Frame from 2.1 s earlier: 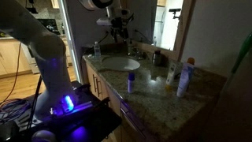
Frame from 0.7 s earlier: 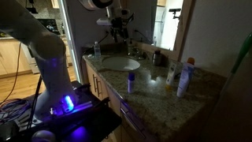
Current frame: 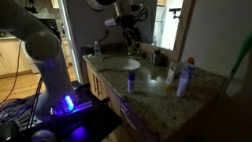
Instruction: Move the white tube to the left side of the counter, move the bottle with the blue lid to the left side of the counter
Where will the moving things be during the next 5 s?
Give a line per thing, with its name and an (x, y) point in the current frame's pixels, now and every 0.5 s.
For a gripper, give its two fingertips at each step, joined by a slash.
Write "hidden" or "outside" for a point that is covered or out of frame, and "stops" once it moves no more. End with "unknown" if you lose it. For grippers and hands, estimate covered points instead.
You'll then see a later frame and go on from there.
white tube: (184, 80) (184, 80) (184, 80) (184, 80) (184, 80) (184, 80) (184, 80) (185, 80) (187, 79) (191, 67) (190, 29)
gripper: (138, 47)/(130, 45) (140, 47)/(133, 46) (154, 46)/(148, 43) (164, 51)/(162, 46) (176, 54)/(176, 48) (177, 62)/(185, 55) (182, 69)/(195, 62) (185, 74)/(196, 68) (189, 74)/(193, 71) (193, 61)/(193, 61) (198, 11)/(198, 11)

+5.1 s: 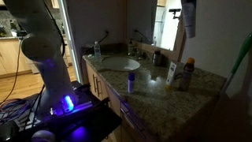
white tube: (189, 18) (169, 19) (149, 21) (132, 25) (120, 27) (116, 30) (116, 33) (118, 38) (119, 40) (121, 44) (122, 45)
gripper: (192, 1)/(192, 1) (175, 8)/(175, 8) (154, 10)/(154, 10) (132, 18)/(132, 18) (124, 19)/(124, 19) (115, 24)/(115, 24) (116, 27)/(116, 27) (120, 32)/(120, 32) (120, 35)/(120, 35) (122, 39)/(122, 39) (123, 40)/(123, 40)

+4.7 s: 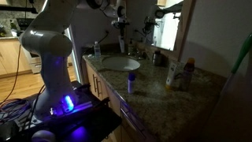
gripper: (122, 39)/(122, 39) (124, 41)/(124, 41) (124, 41)/(124, 40) (124, 34)/(123, 31) (120, 23)/(119, 22) (115, 14)/(114, 14) (120, 19)/(119, 18) (121, 22)/(121, 20) (112, 28)/(115, 26) (112, 30)/(117, 27) (109, 38)/(120, 36)

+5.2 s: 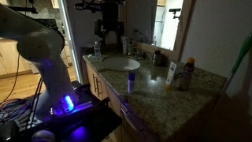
gripper: (105, 46)/(119, 44) (105, 45)/(120, 44) (114, 43)/(129, 41) (114, 44)/(129, 42) (121, 58)/(138, 56) (122, 60)/(139, 58) (123, 68)/(138, 66) (123, 72)/(138, 72) (123, 77)/(139, 77) stops

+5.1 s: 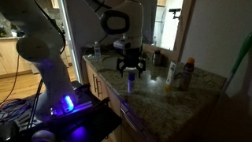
bottle with blue lid: (131, 82) (131, 82) (130, 75) (130, 56) (125, 41) (117, 34) (116, 30) (115, 28) (110, 32) (111, 33) (113, 38)
gripper: (123, 77)/(139, 77) (127, 79)/(135, 79) (129, 76)/(136, 76) (129, 42)/(136, 41) (121, 38)/(126, 36) (116, 31)/(120, 30) (116, 24)/(118, 23) (116, 24)/(118, 23) (109, 29)/(111, 28) (110, 31)/(112, 30) (113, 38)/(115, 37)

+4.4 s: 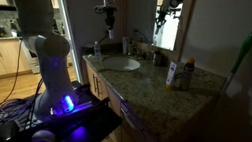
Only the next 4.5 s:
bottle with blue lid: (111, 32) (113, 37) (114, 42) (117, 44) (117, 46) (119, 47) stops
gripper: (111, 30)/(112, 29) (113, 38)/(114, 37) (113, 39)/(115, 39) (116, 42)/(118, 41) (116, 43)/(118, 42) (118, 45)/(120, 44) (119, 46)/(121, 45) (118, 45)/(121, 44) (117, 39)/(122, 36) unknown

